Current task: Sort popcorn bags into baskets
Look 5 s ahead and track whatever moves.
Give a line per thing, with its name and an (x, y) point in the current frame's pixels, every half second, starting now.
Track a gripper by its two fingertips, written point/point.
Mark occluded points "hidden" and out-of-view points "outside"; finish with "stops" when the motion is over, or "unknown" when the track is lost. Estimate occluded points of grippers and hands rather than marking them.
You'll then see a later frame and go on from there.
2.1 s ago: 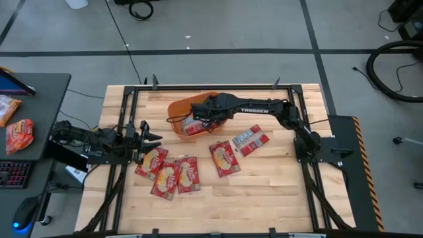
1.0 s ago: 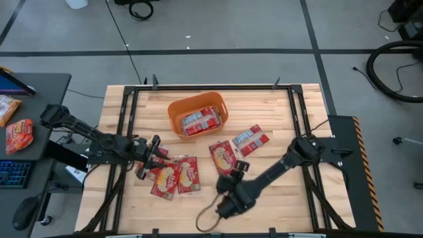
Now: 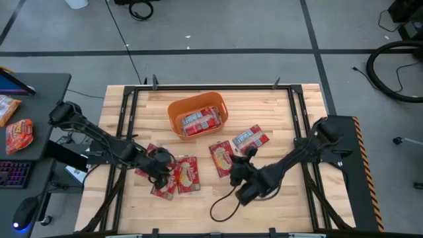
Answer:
red popcorn bag: (151, 161) (152, 160) (152, 159) (152, 159) (153, 159) (153, 158) (152, 160) (161, 165) (173, 159) (186, 137) (192, 127)
robot's left gripper: (169, 172)/(171, 176) (152, 176)/(155, 180) (150, 184)/(151, 189) (145, 175)/(146, 184) (145, 173)/(145, 181) (143, 171)/(143, 176) (142, 173)/(142, 173) (150, 165)/(150, 165) (177, 150)/(177, 150) (191, 124)/(191, 124) (187, 104)/(187, 105)
robot's right gripper: (231, 156)/(231, 155) (220, 168)/(220, 168) (218, 163)/(218, 163) (216, 164)/(216, 163) (216, 164)/(216, 163) (216, 164)/(216, 164) (222, 163)/(222, 162) stops

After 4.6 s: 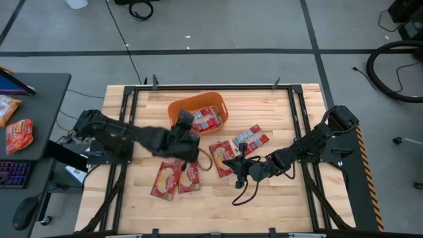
red popcorn bag: (189, 132) (193, 126) (196, 122) stops
robot's left gripper: (191, 118)/(191, 118) (187, 104)/(186, 104) (195, 112)/(195, 112) (202, 111)/(200, 114) (202, 130)/(201, 138) (189, 157)/(189, 165) (177, 177)/(177, 185) (168, 190)/(168, 198) (171, 201)/(169, 209) stops

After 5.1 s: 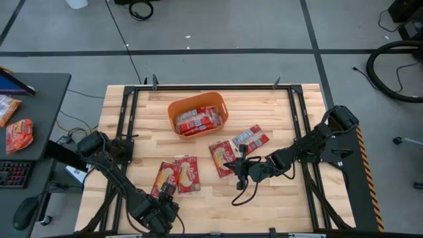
red popcorn bag: (166, 180) (166, 180) (167, 179) (167, 178) (163, 176) (159, 174) (156, 173) (156, 173) (155, 171) (157, 168) (173, 159)
robot's left gripper: (170, 202)/(167, 210) (172, 199)/(169, 208) (176, 189)/(179, 196) (171, 182)/(175, 189) (171, 180)/(175, 186) (159, 180)/(158, 185) (159, 181)/(161, 188) (160, 176)/(162, 185) (158, 175)/(159, 180) (157, 175)/(157, 176) (173, 164)/(173, 164)

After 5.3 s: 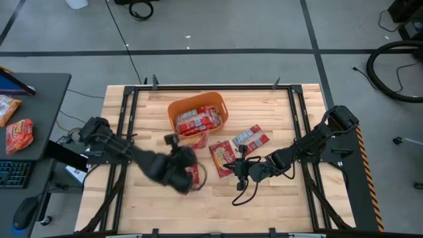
red popcorn bag: (191, 146) (200, 115) (191, 115) stops
red popcorn bag: (188, 175) (188, 175) (188, 175) (188, 175) (188, 175) (188, 175) (189, 174) (192, 173) (194, 171) (195, 153) (196, 131)
robot's left gripper: (190, 148)/(190, 148) (194, 116)/(195, 116) (196, 124)/(197, 130) (196, 165)/(194, 172) (182, 172)/(179, 178) (180, 173)/(177, 178) (178, 169)/(174, 174) (186, 175)/(184, 178) (185, 175)/(185, 176) (191, 161)/(191, 162) (192, 137)/(192, 137)

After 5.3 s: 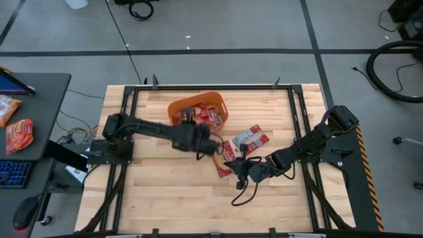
robot's left gripper: (190, 122)/(190, 122) (187, 111)/(188, 112) (198, 132)/(199, 139) (198, 149)/(198, 156) (192, 157)/(192, 164) (183, 153)/(183, 160) (177, 154)/(177, 161) stops
robot's right gripper: (224, 163)/(224, 163) (224, 164)/(224, 163) (226, 166)/(226, 166) (230, 165)/(230, 163) (225, 166)/(226, 162) (214, 163)/(216, 158) (208, 164)/(210, 156) (209, 162)/(212, 154) (211, 164)/(215, 156) (221, 171)/(224, 163) (239, 169)/(243, 162)

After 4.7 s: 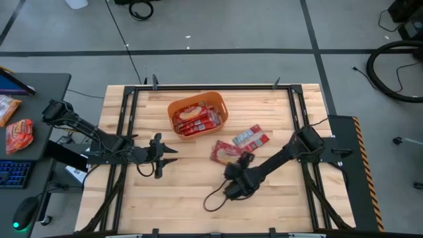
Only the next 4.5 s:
red popcorn bag: (228, 155) (231, 154) (228, 151) (224, 148) (221, 145) (220, 144) (218, 143) (214, 141) (208, 140) (206, 141)
robot's right gripper: (233, 170)/(236, 162) (233, 171)/(237, 163) (244, 173)/(246, 165) (243, 164)/(245, 157) (235, 154)/(237, 148) (231, 151)/(232, 145) (236, 154)/(236, 148) (229, 146)/(229, 140) (221, 142)/(222, 137) (220, 143)/(220, 142)

